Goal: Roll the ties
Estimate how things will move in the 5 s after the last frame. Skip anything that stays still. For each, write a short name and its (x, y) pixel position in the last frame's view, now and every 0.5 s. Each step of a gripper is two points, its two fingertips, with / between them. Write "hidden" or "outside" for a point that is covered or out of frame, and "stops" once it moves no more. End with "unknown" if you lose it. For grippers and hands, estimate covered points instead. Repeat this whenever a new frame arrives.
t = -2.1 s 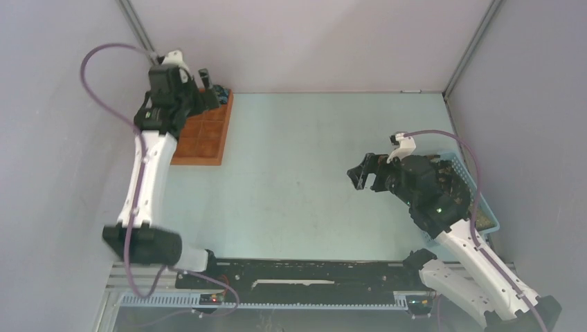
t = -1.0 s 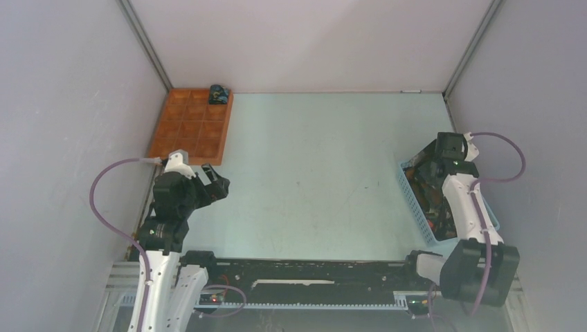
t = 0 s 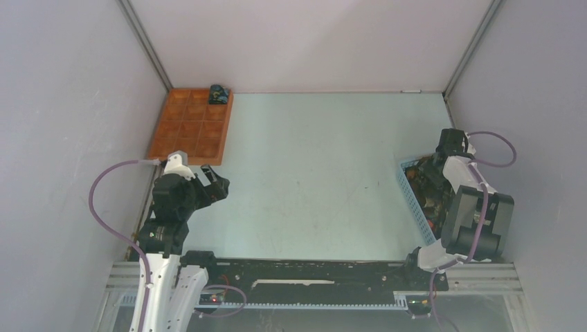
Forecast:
dark floral tie: (433, 191) (433, 191) (434, 187) (429, 176) (380, 158) (322, 145) (277, 144) (276, 149) (306, 158) stops
robot's right gripper: (424, 174)/(430, 180) (426, 169)/(435, 177) (439, 171)/(439, 171) (416, 119)/(416, 119) (334, 90)/(334, 90) (261, 96)/(261, 96) (233, 92)/(233, 92) (297, 31)/(297, 31) (294, 93)/(294, 93) (258, 120)/(263, 121) (252, 145)/(270, 143)

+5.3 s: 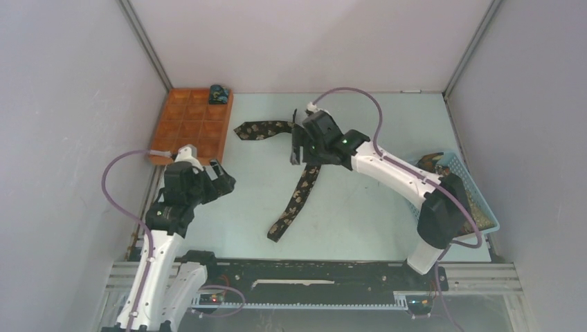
dark floral tie: (301, 156) (302, 156) (303, 156) (303, 156) (301, 158) (300, 160) (308, 156) (343, 157) (328, 173) (307, 183) (307, 172)
robot's left gripper: (211, 190)/(234, 180) (260, 193)/(285, 197) (275, 211)/(297, 222) (286, 217)/(291, 220) (285, 226)/(285, 226) (294, 243)/(294, 243) (299, 238)/(299, 238) (329, 213)/(329, 213) (300, 234)/(300, 234) (290, 234)/(290, 234) (272, 238)/(272, 238)
robot's right gripper: (292, 160)/(312, 159) (325, 164)/(344, 166) (320, 143)/(338, 145) (308, 137)/(324, 136) (299, 142)/(315, 138) (293, 142)/(298, 141) (310, 130)/(310, 130) (383, 101)/(383, 101) (338, 132)/(340, 132) (312, 143)/(327, 141) (325, 124)/(332, 126)

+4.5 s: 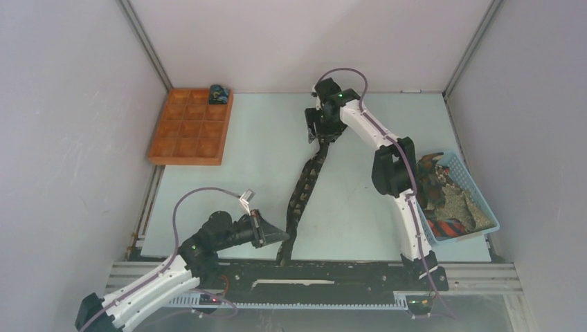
dark floral tie: (307, 183) (307, 172) (304, 172) (313, 165) (330, 156) (327, 160) stops
robot's left gripper: (289, 235)/(289, 235) (270, 237)/(270, 237) (260, 236)/(260, 236) (267, 229)/(267, 229) (282, 206)/(282, 206) (254, 214)/(269, 205) (249, 194)/(258, 190) (270, 191)/(276, 190) (273, 194)/(280, 194) (230, 183)/(255, 176) (223, 216)/(244, 202)
robot's right gripper: (311, 141)/(326, 140) (325, 124)/(333, 125) (327, 128)/(333, 130) (345, 122)/(350, 125) (369, 116)/(373, 120) (374, 112)/(380, 118) (348, 115)/(357, 118) (332, 191)/(338, 191) (327, 206)/(332, 205) (323, 200)/(329, 199) (326, 198)/(332, 197)

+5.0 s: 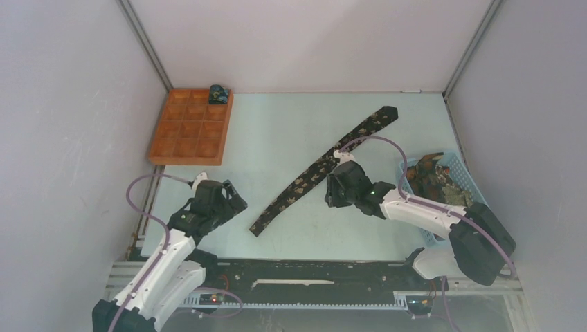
robot's left gripper: (224, 217)/(244, 203) (234, 226)/(251, 216) (241, 236)/(251, 229) (246, 234)/(255, 227) (251, 231)/(255, 228) (252, 230)/(252, 230) (249, 231)/(249, 231) stops
robot's right gripper: (326, 199)/(332, 198) (320, 195)/(326, 194) (317, 194)/(322, 193) (315, 195)/(320, 194) (314, 195)/(319, 194) (310, 197)/(315, 196) (287, 207)/(292, 205) (265, 216)/(267, 215) (258, 224)/(260, 224) stops

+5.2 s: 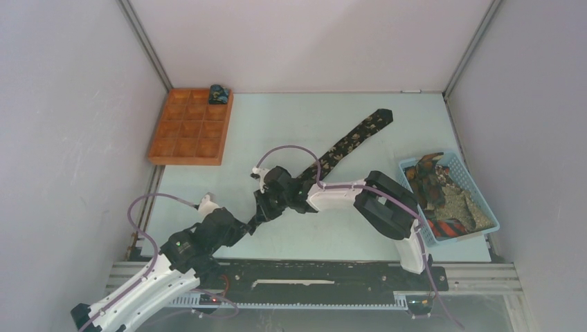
robot's left gripper: (249, 226)/(249, 226) (249, 225)/(249, 225) (249, 219)/(249, 219) (252, 213)/(252, 213) (259, 211)/(259, 211) (263, 208)/(264, 207) (260, 209)/(268, 202) (256, 206)/(262, 201) (249, 206)/(249, 206) (250, 214)/(250, 214) (251, 213)/(251, 213)
robot's right gripper: (256, 220)/(257, 220) (253, 222)/(253, 222) (254, 221)/(255, 220) (263, 207)/(263, 207) (278, 207)/(279, 207) (279, 207)/(279, 207) (273, 209)/(276, 208) (267, 209)/(271, 207) (263, 207)/(267, 206) (260, 207)/(263, 206) (259, 210)/(259, 210)

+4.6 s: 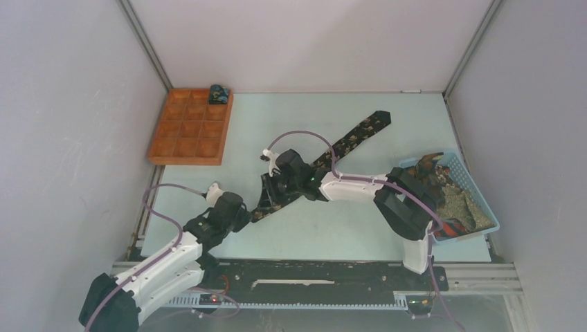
robot's left gripper: (250, 214)/(250, 214) (251, 213)/(251, 213) (246, 216)/(253, 210) (246, 221)/(253, 214) (242, 210)/(248, 204) (250, 188)/(255, 186) (269, 182)/(271, 181) (275, 182)/(277, 181) stops
robot's right gripper: (259, 207)/(261, 206) (260, 211)/(260, 211) (262, 212)/(262, 212) (262, 212)/(262, 212) (266, 204)/(267, 204) (302, 209)/(303, 209) (302, 195)/(302, 195) (297, 189)/(297, 189) (293, 184)/(293, 184) stops

